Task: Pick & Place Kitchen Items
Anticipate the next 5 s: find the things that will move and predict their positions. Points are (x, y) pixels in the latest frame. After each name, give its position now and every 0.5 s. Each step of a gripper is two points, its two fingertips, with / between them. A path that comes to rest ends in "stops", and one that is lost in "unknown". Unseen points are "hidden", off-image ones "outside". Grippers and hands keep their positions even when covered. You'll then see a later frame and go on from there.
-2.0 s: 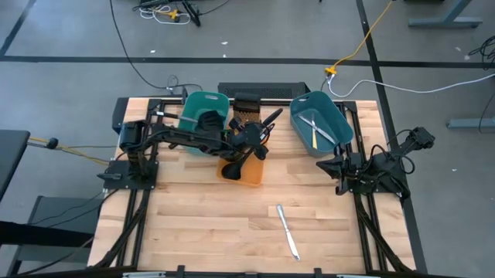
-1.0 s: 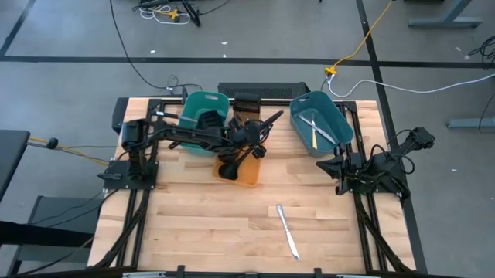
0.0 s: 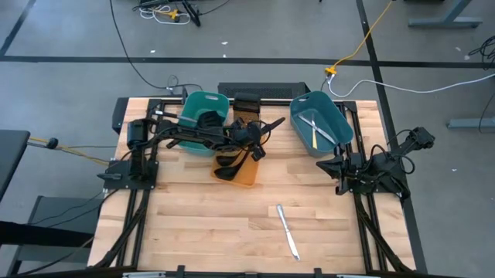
robot's left gripper: (258, 135)/(260, 138) (258, 136)/(261, 140) (257, 131)/(259, 136) (240, 127)/(240, 127) (193, 127)/(193, 127) (202, 159)/(202, 159) stops
robot's right gripper: (317, 164)/(317, 163) (317, 164)/(317, 163) (317, 164)/(317, 163) (317, 164)/(317, 163) (317, 164)/(317, 163) (316, 167)/(316, 167) (310, 171)/(310, 171) (297, 203)/(295, 199) (286, 213)/(278, 206) (286, 221)/(276, 217) (288, 223)/(278, 220)

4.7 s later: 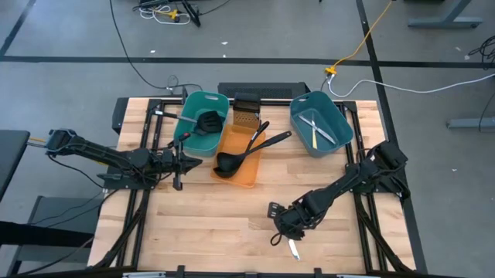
silver table knife: (288, 232) (288, 232) (288, 232) (287, 230) (286, 230) (279, 231) (275, 229) (270, 230) (265, 226) (260, 222) (254, 219)
robot's left gripper: (203, 161)/(203, 162) (203, 161)/(203, 162) (203, 161)/(203, 162) (203, 161)/(203, 162) (203, 162)/(203, 162) (203, 161)/(203, 162) (203, 161)/(203, 162) (221, 181)/(221, 183) (241, 209)/(241, 217) (242, 218)/(241, 226) (239, 216)/(238, 223)
robot's right gripper: (288, 221)/(278, 218) (287, 223)/(277, 220) (286, 224)/(276, 222) (288, 223)/(279, 223) (289, 228)/(282, 226) (285, 228)/(283, 226) (276, 228)/(276, 225) (274, 229)/(273, 227) (270, 226)/(270, 223) (260, 218)/(260, 215) (259, 218)/(258, 215)

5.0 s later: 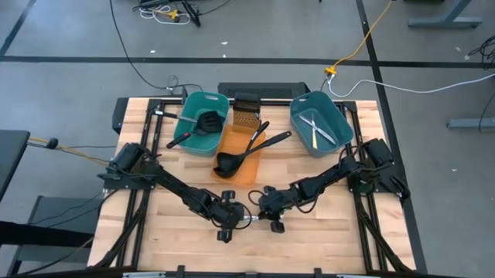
silver table knife: (254, 219) (253, 217) (254, 216) (256, 214) (257, 212) (257, 209) (256, 209) (254, 206) (254, 211) (257, 198) (293, 139)
robot's left gripper: (239, 216)/(238, 223) (239, 215)/(238, 218) (239, 214)/(238, 218) (239, 213)/(239, 217) (239, 210)/(239, 214) (239, 211)/(239, 214) (237, 212)/(237, 218) (226, 210)/(225, 216) (203, 193)/(203, 194) (199, 172)/(199, 172) (198, 166)/(198, 166)
robot's right gripper: (259, 218)/(258, 215) (257, 218)/(256, 215) (257, 221)/(256, 216) (265, 224)/(264, 212) (265, 219)/(265, 208) (264, 210)/(264, 207) (264, 210)/(264, 207) (267, 208)/(267, 205) (265, 212)/(265, 209) (262, 205)/(262, 202) (295, 143)/(296, 139)

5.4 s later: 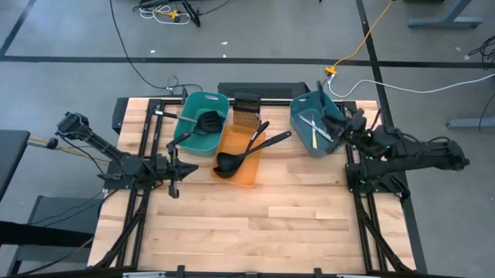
silver table knife: (323, 106) (321, 109) (319, 114) (316, 118) (318, 126) (319, 132) stops
robot's right gripper: (320, 118)/(322, 115) (326, 122)/(328, 120) (328, 121)/(330, 119) (326, 124)/(328, 121) (324, 132)/(325, 129) (325, 137)/(326, 135) (326, 139)/(329, 134) (330, 130)/(335, 122) (328, 134)/(332, 126) (335, 156)/(338, 147) (331, 157)/(333, 148)

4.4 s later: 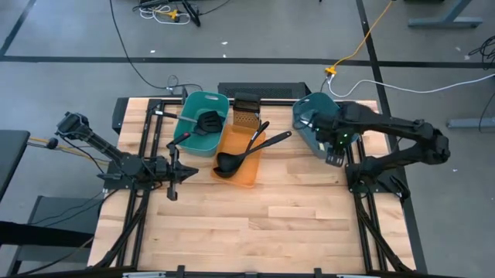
silver table knife: (318, 130) (320, 130) (322, 130) (323, 131) (322, 137) (322, 144) (323, 148) (325, 152) stops
blue plastic bin: (325, 125) (326, 126) (327, 126) (327, 128) (323, 132) (319, 137) (320, 141) (321, 146) stops
cream-handled knife: (319, 134) (320, 135) (321, 135) (321, 137) (320, 142) (318, 148) (319, 153) (321, 159) (322, 163) stops
robot's left gripper: (198, 171)/(198, 171) (198, 170)/(198, 171) (198, 170)/(198, 171) (198, 170)/(198, 171) (198, 170)/(198, 171) (198, 170)/(198, 171) (198, 170)/(198, 171) (198, 170)/(198, 171) (198, 159)/(198, 160) (196, 137)/(196, 137) (178, 133)/(178, 133)
robot's right gripper: (334, 154)/(336, 145) (332, 157)/(334, 148) (333, 157)/(335, 152) (329, 158)/(330, 157) (315, 153)/(316, 153) (310, 166)/(310, 166) (309, 178)/(309, 178) (305, 179)/(308, 171) (294, 149)/(298, 137) (300, 134)/(300, 133) (332, 132)/(332, 132)

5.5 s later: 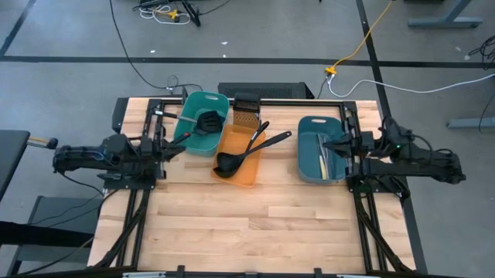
robot's left gripper: (186, 147)/(186, 147) (186, 148)/(186, 148) (190, 149)/(190, 149) (191, 150)/(191, 150) (193, 152)/(193, 152) (194, 159)/(194, 160) (194, 157)/(194, 158) stops
robot's right gripper: (322, 144)/(322, 144) (319, 148)/(319, 148) (318, 148)/(318, 148) (314, 151)/(314, 151) (313, 149)/(313, 149) (312, 152)/(312, 151) (314, 154)/(314, 153) (313, 148)/(313, 147) (314, 153)/(314, 152) (315, 153)/(315, 152) (316, 142)/(316, 142)

